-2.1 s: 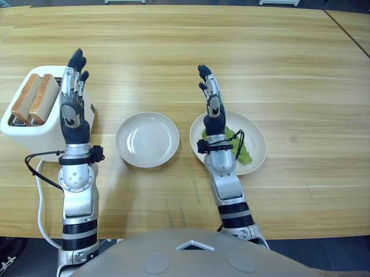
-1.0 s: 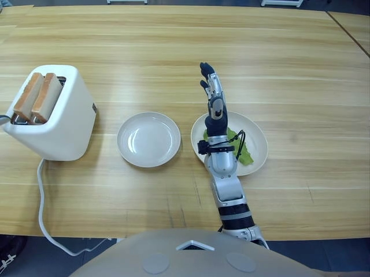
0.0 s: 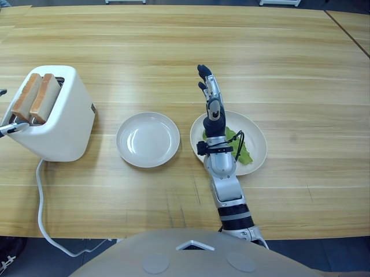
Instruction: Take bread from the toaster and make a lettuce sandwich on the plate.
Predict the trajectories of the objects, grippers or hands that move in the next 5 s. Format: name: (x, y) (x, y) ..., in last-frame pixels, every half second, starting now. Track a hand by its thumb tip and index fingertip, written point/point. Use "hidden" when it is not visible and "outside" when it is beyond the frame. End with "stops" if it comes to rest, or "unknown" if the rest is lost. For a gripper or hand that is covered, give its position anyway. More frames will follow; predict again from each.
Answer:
slice of bread: (31, 104) (31, 104) (28, 104) (29, 104) (29, 104) (28, 104) (27, 104) (26, 103) (29, 102) (34, 100) (26, 73)
slice of bread: (47, 103) (47, 103) (45, 102) (46, 102) (47, 102) (48, 102) (48, 102) (49, 102) (50, 102) (51, 102) (56, 101)
left robot hand: (29, 124)/(7, 91) (45, 119)/(21, 88) (46, 119)/(21, 86) (35, 120)/(6, 89) (35, 117)/(7, 84) (36, 115)/(9, 83) (32, 115)/(5, 88) (29, 115)/(1, 93) (31, 113)/(9, 93) (37, 110)/(24, 91) (18, 78)/(11, 69)
right robot hand: (214, 102)/(201, 65) (214, 103)/(199, 65) (212, 104)/(197, 67) (212, 104)/(197, 68) (213, 105)/(197, 68) (214, 105)/(198, 69) (214, 104)/(198, 69) (215, 104)/(199, 70) (215, 104)/(198, 71) stops

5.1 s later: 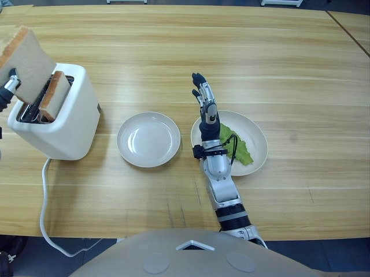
slice of bread: (24, 67) (71, 91) (117, 116) (153, 136) (152, 140) (151, 141) (150, 141) (149, 141) stops
green lettuce leaf: (227, 143) (227, 143) (227, 143) (227, 143) (227, 143) (224, 140) (217, 135) (215, 133) (208, 129) (192, 124) (160, 131)
large beige plate: (228, 143) (228, 142) (228, 142) (227, 142) (227, 142) (225, 140) (218, 135) (215, 130) stops
left robot hand: (13, 70)/(7, 64) (62, 90)/(56, 82) (111, 111)/(106, 100) (149, 123)/(145, 108) (146, 105)/(145, 75) (144, 104)/(143, 72) (144, 105)/(144, 74) (145, 106)/(144, 75) (140, 101)/(139, 68) (133, 92)/(131, 54) (126, 85)/(124, 43)
right robot hand: (212, 106)/(197, 73) (230, 100)/(216, 66) (248, 94)/(236, 58) (260, 94)/(252, 57) (244, 115)/(254, 78) (226, 135)/(232, 108) (212, 142)/(214, 122) (209, 137)/(208, 124) (204, 130)/(200, 120) (189, 126)/(184, 114) (157, 138)/(150, 123)

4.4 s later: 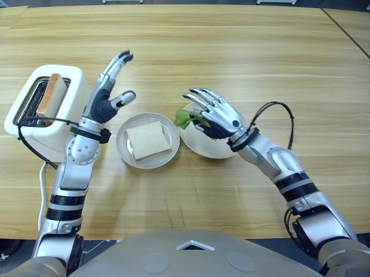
slice of bread: (54, 103) (55, 102) (56, 102) (55, 102) (56, 101) (55, 100) (48, 88) (50, 61) (144, 98) (151, 125) (146, 125)
green lettuce leaf: (199, 123) (166, 130) (140, 135) stops
left robot hand: (135, 93)/(132, 56) (128, 86)/(125, 45) (109, 74)/(99, 29) (59, 59)/(25, 16) (65, 107)/(44, 80) (57, 106)/(44, 88) (45, 90)/(36, 77) (34, 57)/(31, 51) (137, 90)/(132, 76) (147, 115)/(142, 103) (142, 115)/(137, 104)
right robot hand: (195, 123)/(191, 113) (164, 136)/(157, 121) (139, 147)/(128, 126) (142, 156)/(124, 117) (150, 162)/(135, 123) (148, 162)/(133, 123) (148, 161)/(134, 121) (165, 144)/(157, 104) (219, 105)/(232, 60) (217, 110)/(229, 67) (215, 111)/(228, 69)

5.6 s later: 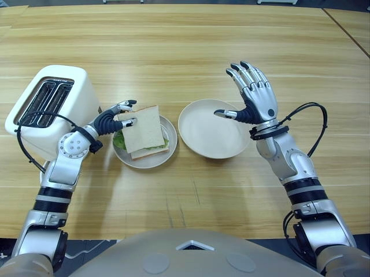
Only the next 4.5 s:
slice of bread: (147, 140) (151, 143) (151, 143) (151, 143) (152, 140) (154, 129) (156, 111) (156, 104) stops
slice of bread: (141, 129) (146, 132) (148, 133) (148, 133) (150, 131) (152, 120) (155, 102) (155, 94) stops
green lettuce leaf: (139, 138) (144, 140) (144, 141) (144, 141) (146, 139) (149, 128) (150, 109) (150, 101) stops
small gray plate: (145, 141) (150, 144) (150, 144) (150, 144) (152, 141) (154, 129) (156, 110) (156, 103) stops
large beige plate: (214, 129) (215, 129) (215, 129) (215, 129) (217, 129) (220, 128) (223, 126) (226, 123) (231, 120) (235, 117)
left robot hand: (136, 120)/(131, 110) (141, 121)/(137, 109) (146, 119)/(146, 104) (143, 161)/(146, 149) (138, 202)/(141, 199) (152, 169)/(154, 166) (155, 144)/(156, 138) (139, 139)/(144, 117) (112, 149)/(122, 99) (84, 159)/(100, 82)
right robot hand: (214, 113)/(226, 70) (211, 115)/(222, 73) (197, 126)/(203, 91) (181, 167)/(180, 151) (176, 200)/(171, 196) (162, 178)/(158, 171) (159, 150)/(156, 143) (166, 144)/(163, 126) (180, 152)/(177, 116) (194, 160)/(191, 106)

